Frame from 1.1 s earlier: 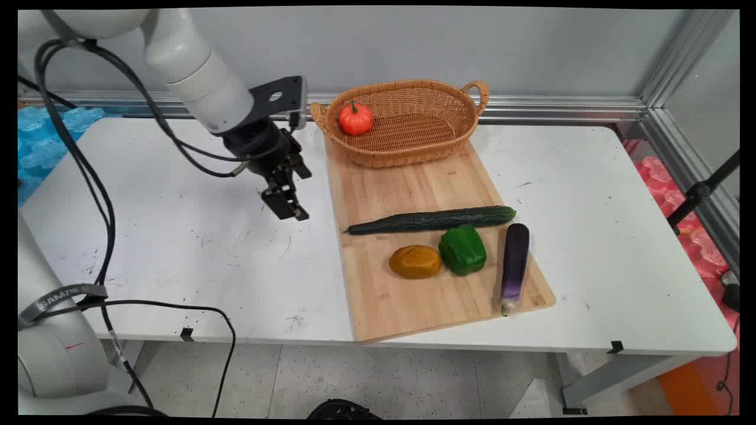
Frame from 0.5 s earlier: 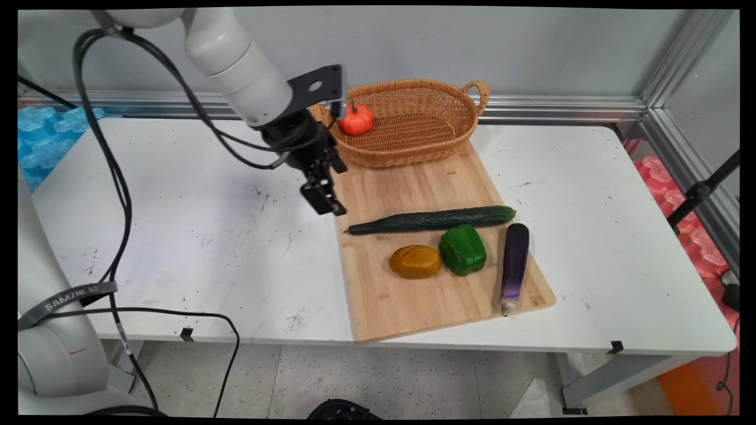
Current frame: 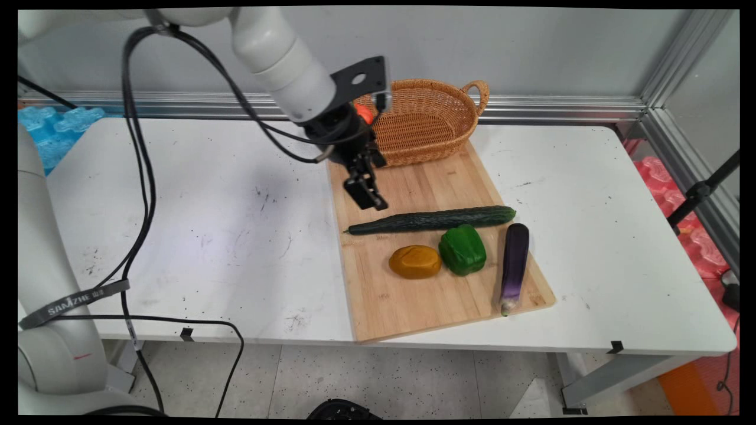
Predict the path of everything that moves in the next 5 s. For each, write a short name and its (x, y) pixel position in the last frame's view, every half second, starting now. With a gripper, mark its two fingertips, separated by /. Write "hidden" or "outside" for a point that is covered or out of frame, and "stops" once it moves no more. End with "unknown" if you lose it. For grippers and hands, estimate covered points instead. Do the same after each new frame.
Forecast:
dark green cucumber: (435, 220) (435, 220) (435, 220) (435, 220) (435, 220) (439, 213) (442, 206) (449, 191) (464, 143) (461, 100) (455, 76)
robot gripper: (383, 207)/(382, 164) (413, 214)/(410, 172) (421, 221)/(417, 183) (423, 227)/(420, 194) (425, 233)/(422, 205) (431, 224)/(427, 200) (436, 216)/(432, 195) (443, 199)/(439, 182) (455, 152)/(450, 134) (452, 109)/(449, 93) (446, 86)/(443, 70)

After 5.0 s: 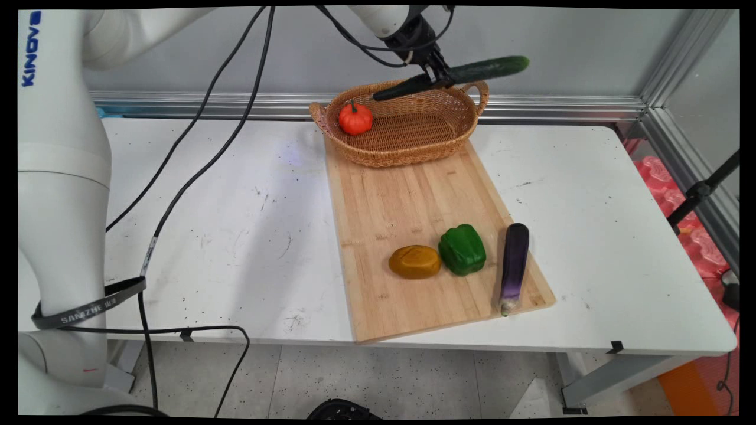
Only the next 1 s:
dark green cucumber: (455, 76) (445, 77) (436, 78)
robot gripper: (446, 86)/(443, 70) (438, 87)/(435, 71) (429, 89)/(426, 73)

